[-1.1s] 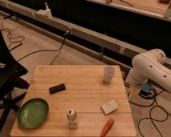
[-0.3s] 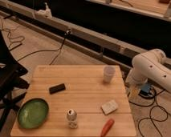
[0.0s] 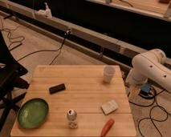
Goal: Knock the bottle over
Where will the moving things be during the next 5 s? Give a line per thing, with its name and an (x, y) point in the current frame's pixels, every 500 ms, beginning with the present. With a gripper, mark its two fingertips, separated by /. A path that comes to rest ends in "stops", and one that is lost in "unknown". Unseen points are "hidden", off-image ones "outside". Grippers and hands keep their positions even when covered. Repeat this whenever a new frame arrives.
small white patterned bottle: (72, 119) (72, 119) (72, 119) (72, 119) (72, 119) (72, 119) (72, 119) (72, 119) (72, 119) (72, 119) (68, 115)
robot's right gripper: (132, 97)/(128, 81) (131, 96)/(128, 82) (130, 90)/(129, 87) (120, 90)/(120, 89) (110, 96)/(109, 95) (106, 104)/(105, 103) (106, 104)/(105, 102) (103, 108)/(102, 107) (93, 119)/(92, 118) (84, 128)/(83, 127) (74, 119)/(73, 118)

